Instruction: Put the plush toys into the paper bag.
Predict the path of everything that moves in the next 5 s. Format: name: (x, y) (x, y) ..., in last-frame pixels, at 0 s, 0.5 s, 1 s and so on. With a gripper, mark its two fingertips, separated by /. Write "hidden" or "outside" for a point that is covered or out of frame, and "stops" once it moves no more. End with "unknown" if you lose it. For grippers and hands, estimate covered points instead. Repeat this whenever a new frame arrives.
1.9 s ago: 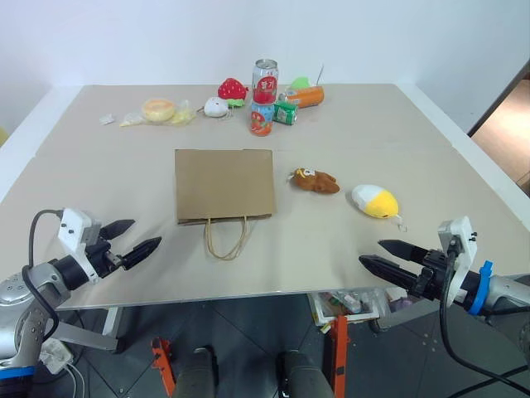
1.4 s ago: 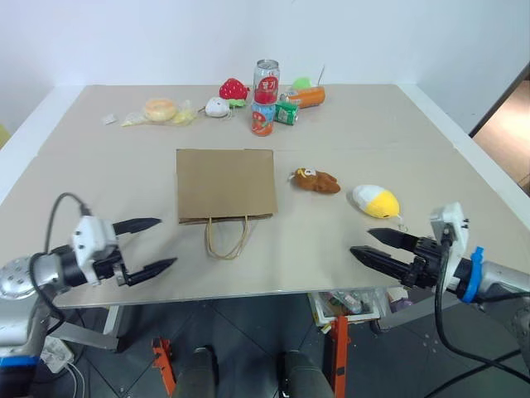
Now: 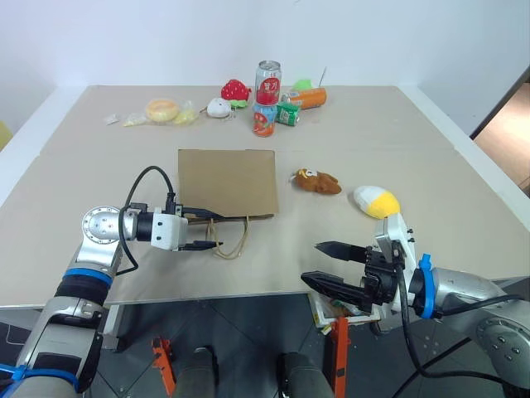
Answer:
brown paper bag: (226, 186) (229, 185) (236, 184) (243, 185) (246, 189) (249, 181) (249, 183) (250, 188) stops
yellow and white plush chick: (376, 201) (376, 201) (376, 201) (376, 201) (376, 201) (376, 201) (376, 201) (376, 201) (376, 201) (367, 198) (312, 203)
left gripper: (225, 217)/(224, 243) (231, 216)/(230, 224) (246, 189)/(247, 193) (259, 164)/(260, 167) (264, 153)/(266, 155) (273, 127)/(275, 132) (264, 164)/(265, 167) (259, 171)/(261, 174) stops
right gripper: (315, 246)/(300, 276) (318, 237)/(301, 264) (312, 228)/(307, 235) (269, 205)/(268, 208) (249, 202)/(247, 206) (247, 203)/(245, 206) (255, 202)/(252, 205) (314, 190)/(307, 195) (383, 184)/(354, 194) (370, 191)/(353, 203) (313, 197)/(302, 208)

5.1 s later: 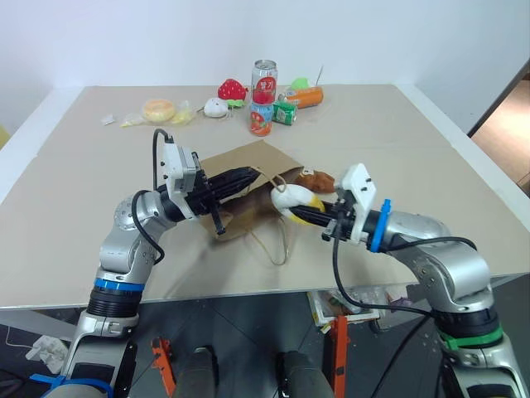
brown paper bag: (250, 188) (247, 186) (244, 187) (243, 187) (239, 187) (238, 188) (238, 188) (237, 188) (236, 188) (237, 188) (234, 181)
yellow and white plush chick: (297, 204) (258, 200) (246, 197) (245, 190) (250, 187) (249, 188) (249, 188) (249, 188) (248, 187) (250, 184) (239, 179)
brown plush bear: (316, 181) (316, 181) (316, 181) (316, 181) (316, 181) (316, 181) (317, 180) (301, 193) (268, 220) (257, 200) (234, 198)
left gripper: (258, 169)/(260, 172) (259, 170)/(260, 173) (260, 169)/(261, 172) (259, 168)/(261, 172) (255, 156)/(257, 159) (255, 159)/(257, 162) (254, 157)/(256, 161) stops
right gripper: (298, 199)/(289, 209) (258, 195)/(248, 207) (242, 192)/(229, 207) (259, 172)/(249, 187) (298, 181)/(282, 196) (323, 173)/(309, 186) (320, 177)/(312, 185) (306, 192)/(303, 199) (279, 218)/(276, 227) (266, 198)/(261, 205) (240, 192)/(235, 201)

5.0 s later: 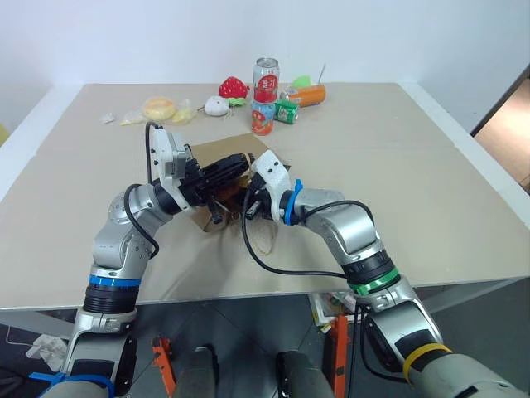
brown paper bag: (234, 181) (234, 187) (229, 187) (229, 187) (229, 187) (231, 187) (242, 186) (256, 196) stops
yellow and white plush chick: (239, 178) (241, 184) (238, 184) (237, 184) (238, 184) (238, 185) (254, 184) (267, 197) stops
brown plush bear: (234, 197) (240, 207) (244, 211) (244, 211) (246, 211) (246, 212) (253, 203) (249, 213) stops
left gripper: (252, 155)/(253, 158) (253, 154)/(254, 158) (248, 141)/(249, 144) (247, 138)/(248, 142) (247, 139)/(248, 143) (246, 141)/(248, 144) (244, 125)/(246, 129) (245, 124)/(247, 127) (212, 102)/(213, 122) (189, 182)/(199, 190) (199, 204)/(211, 237)
right gripper: (239, 192)/(234, 201) (250, 190)/(240, 203) (251, 194)/(240, 207) (319, 182)/(306, 193) (287, 221)/(274, 231) (284, 221)/(282, 225) (303, 184)/(299, 189) (310, 162)/(302, 169) (329, 134)/(319, 140) (358, 164)/(349, 169) (307, 217)/(304, 221)

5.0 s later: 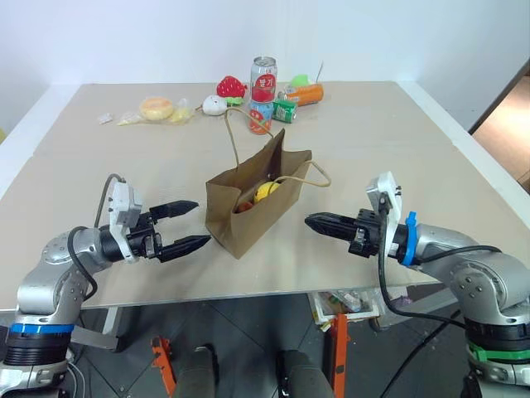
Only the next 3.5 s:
brown paper bag: (256, 196) (256, 196) (258, 196) (262, 193) (262, 207) (252, 236) (251, 231) (247, 233)
brown plush bear: (249, 213) (249, 213) hidden hidden hidden hidden hidden (233, 229)
left gripper: (199, 204)/(211, 237) (206, 192)/(220, 224) (227, 192)/(248, 226) (233, 197)/(244, 207) (230, 206)/(233, 209) (211, 226)/(214, 229) (207, 185)/(211, 212) (161, 197)/(168, 211)
right gripper: (307, 217)/(304, 221) (267, 211)/(265, 215) (253, 198)/(251, 201) (267, 197)/(265, 200) (316, 199)/(314, 203) (354, 214)/(352, 217) (351, 216)/(349, 219) (354, 211)/(353, 216)

